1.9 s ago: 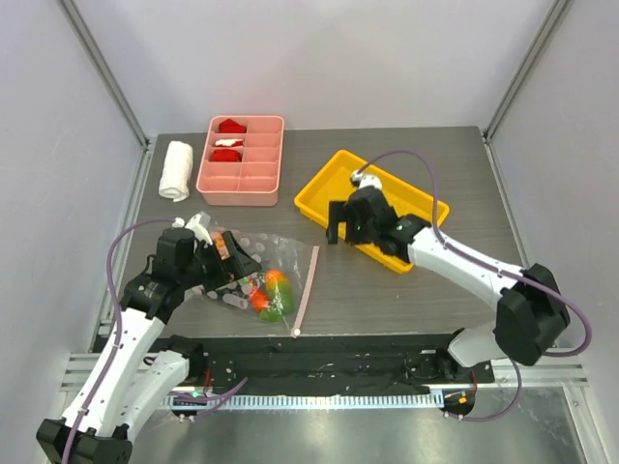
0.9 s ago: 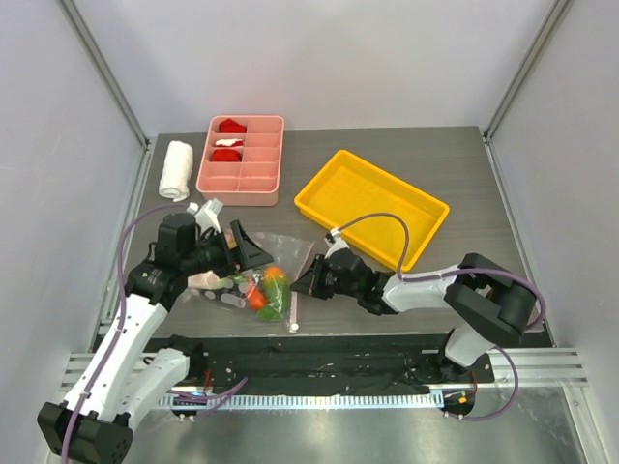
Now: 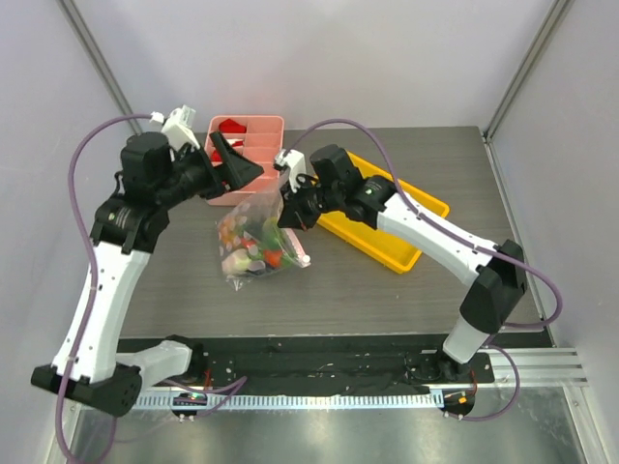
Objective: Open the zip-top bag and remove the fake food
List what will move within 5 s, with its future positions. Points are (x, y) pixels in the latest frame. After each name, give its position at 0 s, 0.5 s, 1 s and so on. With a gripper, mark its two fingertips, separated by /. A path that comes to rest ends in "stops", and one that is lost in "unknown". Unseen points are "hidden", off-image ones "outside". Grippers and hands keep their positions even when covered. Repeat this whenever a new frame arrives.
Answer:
clear zip-top bag: (261, 237) (261, 235) (265, 248) (248, 236) (240, 237) (237, 240) (242, 241) (256, 242) (261, 251) (277, 252) (270, 263)
green and orange toy mango: (273, 233) (262, 226) (265, 243) (251, 235) (243, 241) (241, 246) (243, 248) (260, 230) (264, 239) (269, 248) (250, 257)
orange toy carrot: (271, 257) (274, 250) (268, 260) (270, 251) (261, 259) (257, 264) (261, 263) (271, 257) (280, 257) (295, 251) (289, 261)
robot's left gripper: (239, 177)/(263, 169) (253, 193)/(274, 174) (264, 198)/(270, 190) (236, 195)/(236, 195) (223, 202)/(223, 202) (224, 202)/(224, 202) (227, 208)/(228, 206) (230, 209)/(255, 217) (276, 186)/(287, 217) (293, 222)/(297, 237) (283, 227)/(283, 227)
robot's right gripper: (281, 224)/(281, 223) (265, 206)/(266, 206) (257, 227)/(257, 226) (281, 246)/(302, 223) (282, 267)/(298, 241) (271, 288)/(285, 259) (275, 267)/(276, 267) (292, 239)/(292, 239) (293, 235)/(293, 234) (297, 215)/(297, 215) (296, 234)/(305, 214)

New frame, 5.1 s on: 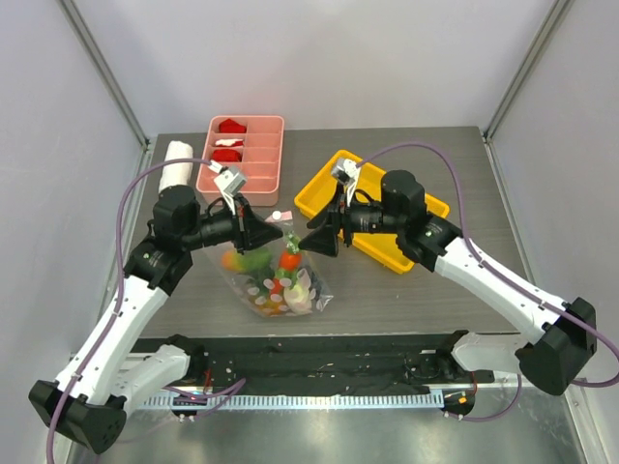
green and orange toy mango: (246, 259) (242, 257) (239, 266) (241, 269) (241, 269) (242, 269) (252, 273) (249, 288) stops
robot's left gripper: (282, 231)/(282, 231) (281, 230)/(281, 230) (269, 211)/(279, 219) (274, 213)/(283, 221) (278, 224)/(279, 226) (256, 226)/(257, 226) (199, 282)/(221, 285) (244, 218)/(258, 221) (257, 242)/(266, 246) (245, 253)/(263, 261) (235, 255)/(249, 259)
robot's right gripper: (299, 243)/(307, 224) (282, 225)/(285, 217) (279, 224)/(279, 223) (281, 230)/(281, 230) (282, 230)/(282, 230) (299, 206)/(299, 206) (289, 211)/(289, 211) (290, 227)/(290, 226) stops

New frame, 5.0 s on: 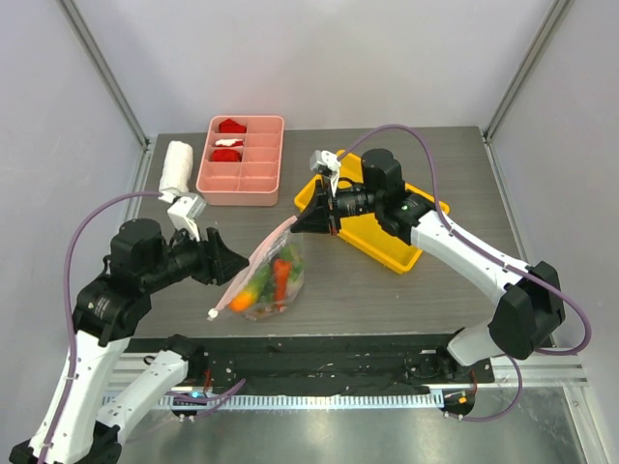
clear zip-top bag: (264, 275) (264, 275) (255, 267) (231, 280) (238, 275) (248, 271) (250, 275) (245, 277) (237, 280) (223, 280) (205, 274)
green and orange toy mango: (251, 289) (251, 289) (238, 281) (220, 294) (226, 288) (233, 281) (242, 281) (232, 288) (220, 292) (205, 288) (188, 284)
orange toy carrot: (281, 273) (281, 273) (275, 268) (253, 287) (258, 284) (263, 286) (266, 289) (260, 292) (251, 288) (234, 283) (211, 290)
robot's left gripper: (235, 255)/(249, 259) (243, 264)/(255, 268) (247, 249)/(247, 249) (227, 240)/(227, 240) (233, 232)/(233, 232) (240, 225)/(240, 225) (246, 244)/(246, 244) (245, 251)/(245, 251) (240, 254)/(240, 254) (218, 252)/(218, 252) (206, 245)/(206, 245)
robot's right gripper: (291, 228)/(291, 228) (291, 229)/(291, 228) (278, 204)/(290, 198) (263, 216)/(296, 212) (246, 222)/(247, 221) (251, 273)/(262, 265) (254, 274)/(281, 270) (238, 274)/(257, 274) (228, 280)/(241, 281) (242, 274)/(243, 274) (209, 288)/(212, 286)

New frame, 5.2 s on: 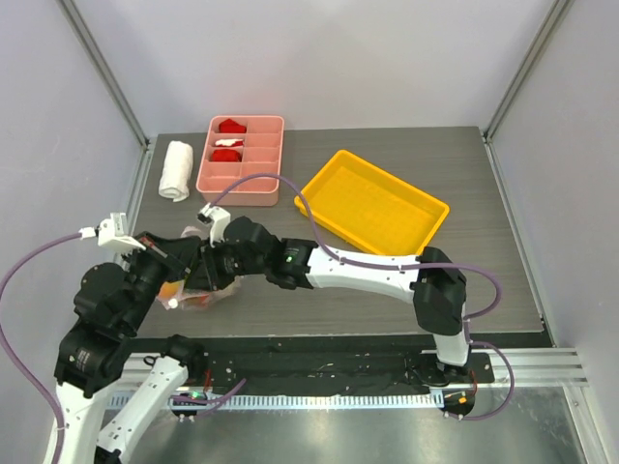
clear zip-top bag: (198, 273) (222, 274) (226, 270) (227, 267) (224, 265) (228, 262) (224, 263) (225, 261) (234, 255) (240, 255) (244, 258)
green and orange toy mango: (182, 282) (225, 284) (230, 281) (230, 281) (221, 282) (225, 282) (228, 279) (233, 268) (238, 257) (244, 254) (251, 257)
orange toy carrot: (203, 293) hidden hidden hidden hidden hidden hidden (230, 246) hidden hidden hidden
robot's left gripper: (199, 235)/(199, 235) (242, 240)/(242, 240) (254, 235)/(254, 235) (255, 234)/(255, 234) (251, 242)/(251, 242) (252, 244)/(252, 244) (224, 253)/(224, 253) (217, 257)/(217, 257) (220, 250)/(220, 250) (231, 252)/(231, 252) (234, 260)/(234, 260)
robot's right gripper: (190, 283)/(193, 281) (241, 287)/(247, 284) (246, 272)/(255, 273) (233, 276)/(251, 282) (219, 275)/(239, 282) (223, 271)/(243, 275) (220, 276)/(235, 273) (229, 265)/(244, 258) (226, 249)/(242, 240) (233, 251)/(253, 245) (242, 260)/(261, 252)

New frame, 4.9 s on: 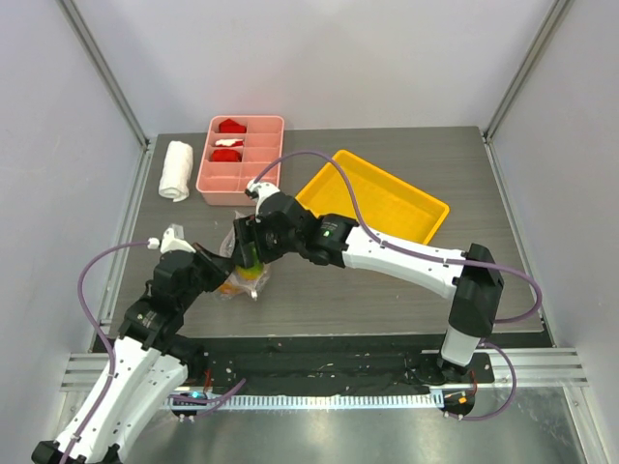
clear zip-top bag: (243, 259) (247, 256) (270, 255) (272, 261) (272, 263) (267, 258) (263, 251) (260, 248) (239, 267) (248, 268) (249, 270)
green and orange toy mango: (250, 258) (254, 253) (252, 238) (257, 247) (255, 247) (257, 237) (262, 225) (288, 212) (374, 203) (389, 222) hidden
orange toy carrot: hidden hidden (288, 256) (290, 260) (291, 261) (287, 255) (275, 247) (247, 241) (246, 255) (262, 259) (264, 259)
robot's left gripper: (234, 260)/(234, 260) (235, 258)/(235, 258) (239, 252)/(239, 252) (246, 256)/(246, 256) (245, 255)/(245, 255) (244, 257)/(244, 257) (237, 240)/(237, 240) (234, 239)/(234, 239) (240, 220)/(240, 220) (263, 222)/(263, 222) (261, 226)/(261, 226)
robot's right gripper: (235, 259)/(257, 249) (245, 250)/(265, 241) (240, 236)/(260, 227) (232, 258)/(263, 243) (227, 246)/(259, 223) (242, 251)/(259, 238) (259, 184)/(281, 177) (267, 208)/(283, 206) (363, 194)/(382, 197) (342, 193)/(373, 192) (263, 226)/(267, 225)

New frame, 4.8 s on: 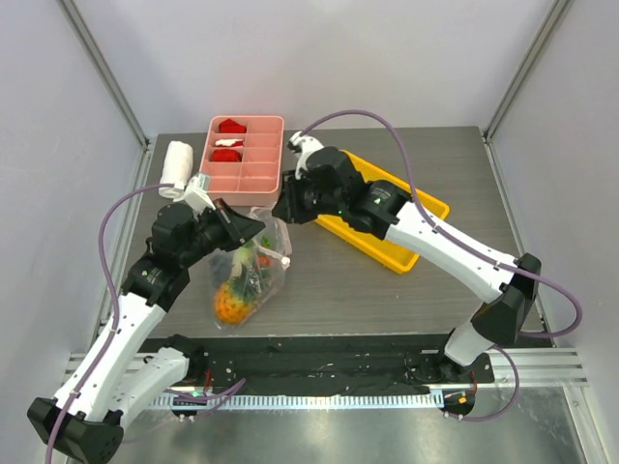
clear zip-top bag: (249, 269) (249, 271) (249, 272) (249, 275) (250, 281) (250, 284) (249, 284) (250, 284) (251, 281) (253, 277) (253, 275)
orange toy carrot: (264, 258) (265, 260) (266, 261) (269, 263) (267, 272) (268, 276) (270, 276) (276, 253) (333, 196) (364, 212) (367, 214)
robot's left gripper: (263, 223)/(263, 223) (261, 227)/(261, 227) (264, 227)/(264, 227) (263, 231)/(263, 231) (265, 247)/(265, 247) (270, 249)/(270, 249) (269, 248)/(269, 248) (267, 247)/(267, 247) (266, 248)/(266, 248) (275, 240)/(275, 240) (275, 237)/(275, 237)
robot's right gripper: (276, 210)/(282, 208) (265, 240)/(268, 239) (264, 251)/(275, 247) (262, 254)/(274, 248) (270, 266)/(292, 255) (272, 265)/(288, 258) (283, 258)/(283, 258) (276, 234)/(276, 234) (346, 173)/(346, 173) (386, 186)/(390, 187) (325, 217)/(350, 213)

